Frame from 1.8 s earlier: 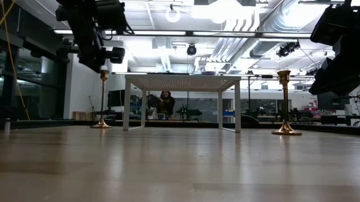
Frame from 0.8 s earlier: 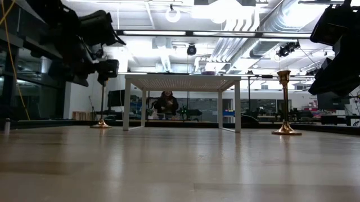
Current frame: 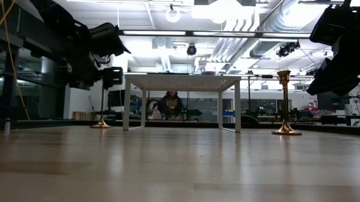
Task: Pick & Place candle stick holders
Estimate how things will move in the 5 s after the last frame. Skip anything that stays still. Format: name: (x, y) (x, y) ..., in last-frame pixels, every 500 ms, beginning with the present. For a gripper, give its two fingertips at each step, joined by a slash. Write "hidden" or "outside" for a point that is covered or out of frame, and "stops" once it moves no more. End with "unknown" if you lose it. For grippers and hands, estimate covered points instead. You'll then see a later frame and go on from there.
brass candlestick holder: (102, 99) (102, 99) (101, 99) (100, 99) (102, 99) (107, 86) (115, 65) (120, 50) (134, 47) (145, 46) (151, 49)
robot's left gripper: (91, 86)/(107, 86) (96, 87)/(106, 87) (99, 86)/(103, 86) (101, 87)/(102, 87) (103, 87)/(103, 87) (111, 75)/(112, 75) (116, 53)/(116, 53) (122, 39)/(122, 39) (136, 30)/(137, 30) (146, 34)/(146, 34) (148, 33)/(148, 33)

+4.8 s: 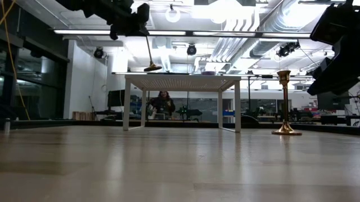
brass candlestick holder: (149, 47) (154, 53) (153, 55) stops
robot's left gripper: (148, 33)/(148, 33) (153, 41)/(153, 40) (158, 44)/(158, 44) (153, 50)/(154, 50) (155, 51)/(155, 51) (154, 52)/(155, 52) (154, 52)/(156, 52) (151, 46)/(160, 44) (140, 33)/(149, 32) (138, 20)/(146, 18) (119, 20)/(125, 17)
robot's right gripper: (313, 89)/(310, 93) (302, 94)/(300, 97) (302, 97)/(299, 100) (300, 95)/(298, 99) (300, 95)/(298, 99) (300, 95)/(298, 99) (302, 95)/(299, 99) (304, 97)/(302, 101) (316, 106)/(313, 109) (341, 127)/(340, 129) (328, 127)/(330, 128)

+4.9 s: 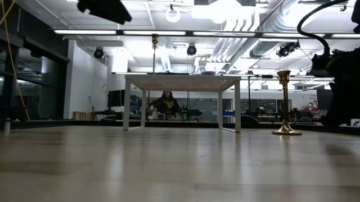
brass candlestick holder: (286, 103) (286, 103) (286, 103) (286, 103) (283, 98) (280, 93) (271, 64) (246, 11) (198, 17) (184, 33) (170, 50)
robot's left gripper: (125, 21)/(130, 19) (106, 24)/(110, 22) (102, 34)/(106, 33) stops
robot's right gripper: (326, 126)/(327, 127) (327, 127)/(332, 128) (291, 107)/(301, 108) (276, 99)/(288, 100) (275, 99)/(282, 100) (278, 97)/(278, 97) (262, 65)/(263, 65) (240, 8)/(241, 8) (194, 11)/(194, 11) (166, 39)/(167, 39) (165, 45)/(165, 45)

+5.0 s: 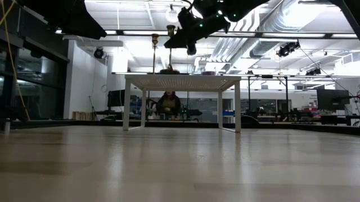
brass candlestick holder: (170, 50) (170, 53) (170, 56) stops
robot's left gripper: (101, 35)/(106, 33) (101, 35)/(106, 33) (101, 35)/(106, 33) (101, 35)/(106, 33) (101, 35)/(106, 33) (101, 36)/(106, 33) (101, 36)/(106, 33) (101, 36)/(106, 33) (99, 41)/(102, 39) (60, 54)/(45, 44) outside
robot's right gripper: (165, 45)/(165, 45) (165, 53)/(165, 53) (165, 54)/(165, 54) (166, 55)/(166, 55) (164, 57)/(165, 58) (164, 59)/(165, 60) (165, 54)/(168, 57) (186, 52)/(189, 55) (210, 47)/(212, 51) (246, 49)/(246, 56) (267, 57)/(264, 64)

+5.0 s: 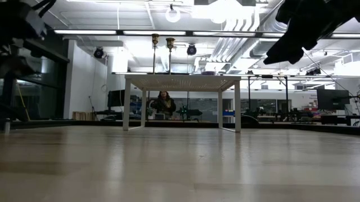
brass candlestick holder: hidden hidden hidden hidden hidden (14, 82) (80, 38) (132, 28) (146, 27) (148, 40) (151, 49)
robot's left gripper: outside outside outside outside outside (8, 22)/(6, 22) (75, 6)/(74, 5) (135, 11)/(135, 10) (149, 16)/(149, 15) (148, 34)/(148, 34) (155, 46)/(155, 46)
robot's right gripper: (267, 57)/(264, 64) (268, 52)/(263, 59) (271, 51)/(265, 59) stops

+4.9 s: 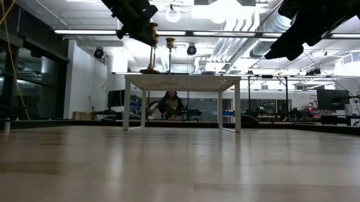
brass candlestick holder: (151, 48) (151, 52) (155, 54) stops
robot's left gripper: (153, 45)/(154, 45) (153, 49)/(153, 49) (157, 54)/(157, 54) (156, 54)/(157, 54) (154, 57)/(157, 56) (142, 49)/(144, 48) (144, 37)/(145, 36) (133, 41)/(134, 39) (120, 50)/(120, 47) (112, 54)/(112, 52) (112, 54)/(112, 52)
robot's right gripper: (271, 50)/(265, 58) (271, 50)/(266, 58) (271, 50)/(266, 58) (271, 51)/(266, 58) (271, 51)/(266, 59) (276, 57)/(270, 65) (276, 67)/(273, 71) (280, 63)/(276, 70) (278, 50)/(271, 60) (275, 48)/(269, 58) (273, 43)/(268, 53)

